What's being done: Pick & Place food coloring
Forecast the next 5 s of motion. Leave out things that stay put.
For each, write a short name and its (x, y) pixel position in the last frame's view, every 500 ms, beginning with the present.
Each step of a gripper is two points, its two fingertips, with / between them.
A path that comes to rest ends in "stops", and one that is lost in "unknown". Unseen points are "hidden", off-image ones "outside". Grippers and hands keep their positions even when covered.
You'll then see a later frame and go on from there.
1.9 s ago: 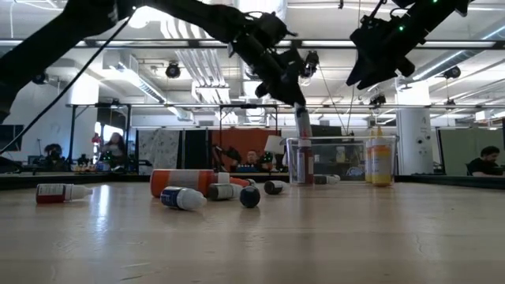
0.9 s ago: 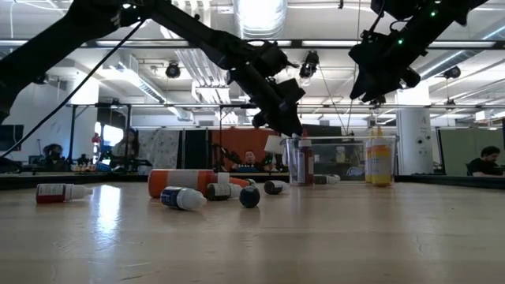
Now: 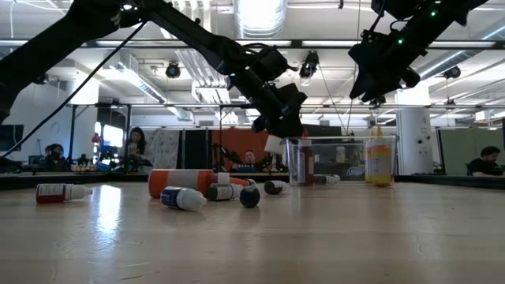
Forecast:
small dark dropper bottle: hidden hidden hidden hidden hidden (306, 95) (336, 137) (364, 179) stops
robot's left gripper: (299, 142)/(307, 139) (284, 101)/(289, 99) (229, 165)/(225, 167) (229, 178)/(226, 182) (229, 189)/(228, 191) (277, 102)/(279, 102) (297, 94)/(303, 95) (237, 108)/(236, 104) (219, 153)/(209, 151) (229, 171)/(226, 169) (227, 191)/(227, 193)
robot's right gripper: (351, 98)/(362, 101) (351, 98)/(362, 101) (352, 101)/(363, 102) (352, 101)/(363, 103) (352, 100)/(363, 103) (352, 101)/(363, 103) (353, 101)/(364, 103) (353, 102)/(363, 103) (353, 104)/(362, 106) (357, 108)/(366, 110) (357, 110)/(366, 112)

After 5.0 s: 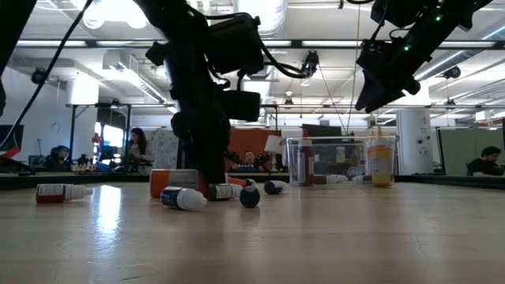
large orange food coloring bottle: (193, 183) (204, 166) (257, 110) (273, 76) (296, 84) (325, 119) (346, 139) (361, 147) stops
robot's left gripper: (227, 191)/(227, 193) (236, 165)/(237, 168) (270, 99)/(276, 95) (294, 33)/(295, 24) (293, 84)/(296, 78) (339, 106)/(343, 103) (362, 121)/(367, 120) (377, 124)/(382, 122) (379, 128)/(384, 127) (379, 127)/(385, 126) (379, 124)/(385, 123)
robot's right gripper: (357, 110)/(366, 112) (351, 105)/(361, 108) (346, 97)/(355, 100) (332, 80)/(338, 89) (336, 86)/(343, 96) (349, 99)/(357, 109) (367, 113)/(381, 124) (365, 115)/(381, 127) (365, 121)/(382, 132) (364, 116)/(382, 126) (369, 110)/(386, 122)

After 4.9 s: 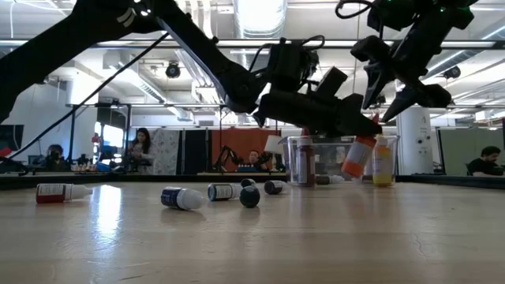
large orange food coloring bottle: (361, 150) (365, 141) (368, 139) (369, 137) (368, 135) (366, 133) (374, 122) (377, 117) (363, 135) (349, 154) (343, 161)
robot's left gripper: (379, 127)/(384, 127) (381, 119)/(388, 118) (385, 114)/(391, 113) (384, 114)/(391, 113) (383, 117)/(390, 115) (373, 117)/(381, 115) (364, 123)/(376, 120) (339, 110)/(351, 107) (284, 98)/(296, 90) (243, 97)/(254, 87) (232, 115)/(242, 109)
robot's right gripper: (365, 110)/(382, 122) (373, 112)/(390, 123) (369, 116)/(387, 126) (370, 117)/(383, 125) (372, 118)/(382, 124) (370, 114)/(379, 120) (377, 119)/(386, 123) (376, 86)/(383, 89) (343, 111)/(347, 112) (337, 141)/(341, 142) (337, 129)/(344, 131)

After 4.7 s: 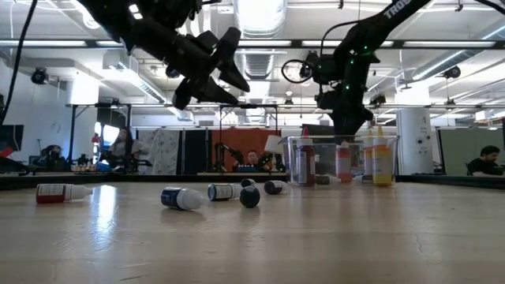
small dark dropper bottle: (249, 185) (249, 185) (249, 185) (249, 185) (259, 166) (288, 167) (321, 173) (354, 179) stops
robot's left gripper: (241, 99)/(252, 89) (227, 128)/(238, 120) (241, 167)/(256, 162) (245, 190)/(261, 188) (258, 181)/(261, 181) (310, 77)/(314, 75) (295, 75)/(304, 68) (219, 97)/(225, 90) (153, 109)/(159, 98) stops
robot's right gripper: (338, 145)/(344, 145) (337, 112)/(344, 115) (351, 98)/(361, 102) (364, 91)/(375, 96) (370, 92)/(380, 96) (373, 86)/(383, 91) (360, 80)/(363, 91) (337, 118)/(323, 125) (296, 162)/(279, 162) (293, 195)/(277, 192) (281, 183)/(280, 183)

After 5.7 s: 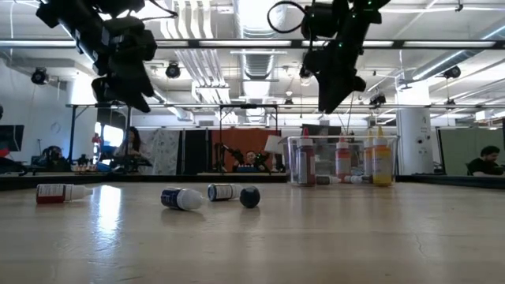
small brown dropper bottle: (324, 126) (324, 179) stops
small red dropper bottle: (62, 193) (62, 193) (62, 193) (62, 193) (102, 190) (217, 184) (331, 177) (343, 179) (347, 180) stops
small teal dropper bottle: (226, 192) (226, 192) (226, 192) (226, 192) (226, 192) (226, 192) (226, 192) (226, 192) (226, 192) (226, 192) (239, 155)
robot's left gripper: (151, 107)/(156, 96) (82, 148)/(83, 133) (75, 159)/(78, 148) (73, 202)/(78, 201) (117, 190)/(119, 189) (274, 83)/(276, 81) (307, 111)/(317, 105) (244, 107)/(247, 97) (150, 142)/(157, 126) (126, 144)/(131, 125) (124, 138)/(126, 120)
robot's right gripper: (322, 110)/(327, 113) (323, 104)/(327, 107) (329, 114)/(332, 114) (332, 115)/(331, 113) (340, 106)/(339, 105) (347, 73)/(351, 73) (362, 57)/(370, 58) (348, 80)/(345, 88) (328, 115)/(309, 120) (264, 154)/(247, 156) (241, 197)/(229, 194)

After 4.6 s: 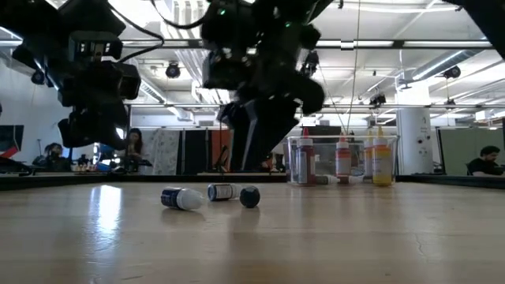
small teal dropper bottle: (226, 192) (242, 146) (257, 101) (319, 151) (326, 177) stops
small blue dropper bottle: (183, 198) (183, 198) (183, 198) (183, 198) (183, 198) (183, 198) (184, 199) (220, 171) (274, 132) (319, 120) (328, 179)
robot's left gripper: (126, 141)/(130, 123) (124, 139)/(126, 120) (122, 141)/(124, 123) (126, 139)/(129, 121) (180, 121)/(180, 106) (209, 140)/(190, 124) (211, 182)/(186, 179) (217, 206)/(210, 210) (305, 86)/(307, 85) (313, 69)/(321, 61) (287, 64)/(288, 46)
robot's right gripper: (252, 167)/(238, 168) (239, 198)/(230, 195) (237, 122)/(238, 121) (329, 111)/(333, 111) (348, 99)/(351, 101) (377, 101)/(376, 103) (378, 90)/(377, 90) (391, 88)/(393, 88) (385, 76)/(388, 75) (380, 68)/(385, 67) (389, 73)/(386, 78)

